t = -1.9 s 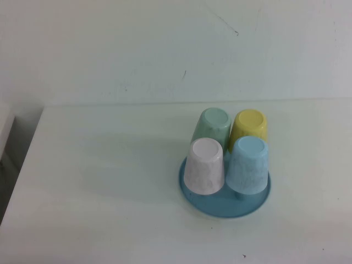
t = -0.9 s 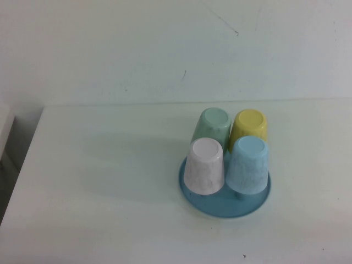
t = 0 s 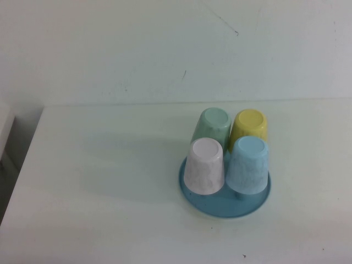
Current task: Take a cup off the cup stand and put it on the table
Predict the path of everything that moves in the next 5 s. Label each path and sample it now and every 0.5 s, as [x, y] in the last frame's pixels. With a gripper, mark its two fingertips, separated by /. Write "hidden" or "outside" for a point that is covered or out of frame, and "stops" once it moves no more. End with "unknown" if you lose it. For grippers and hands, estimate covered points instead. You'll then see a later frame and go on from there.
robot's left gripper: outside outside outside outside outside outside outside [10, 238]/[10, 238] [58, 217]/[58, 217] [141, 186]/[141, 186] [199, 143]/[200, 144]

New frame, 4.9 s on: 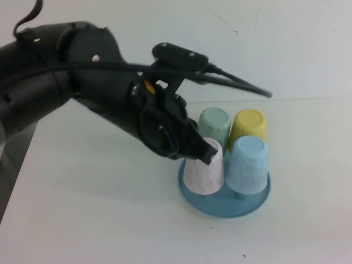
pink cup: [204, 166] [204, 166] [204, 166] [200, 161] [199, 164] [216, 144] [266, 103] hidden hidden hidden hidden
robot's left gripper: [196, 151]/[196, 151] [193, 144]/[204, 151] [192, 131]/[221, 145] [191, 139]/[218, 155] [190, 146]/[217, 162] [193, 139]/[218, 154] [241, 84]/[274, 92] [339, 22]/outside outside outside [349, 37]/outside

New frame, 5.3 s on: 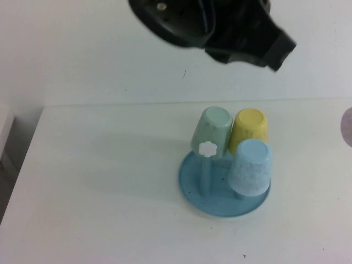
pink cup: [349, 127] [321, 165] [311, 183] [312, 188] stops
robot's left gripper: [263, 60]/[263, 60] [156, 210]/[156, 210] [144, 205]/[144, 205] [94, 147]/[94, 147] [46, 158]/[46, 158] [74, 193]/[74, 193] [76, 194]/[76, 194] [76, 195]/[76, 195] [11, 199]/[11, 199] outside outside
robot's right gripper: outside [313, 188]/[313, 187] [311, 201]/[312, 200] [303, 180]/[314, 169] outside outside outside outside outside outside outside

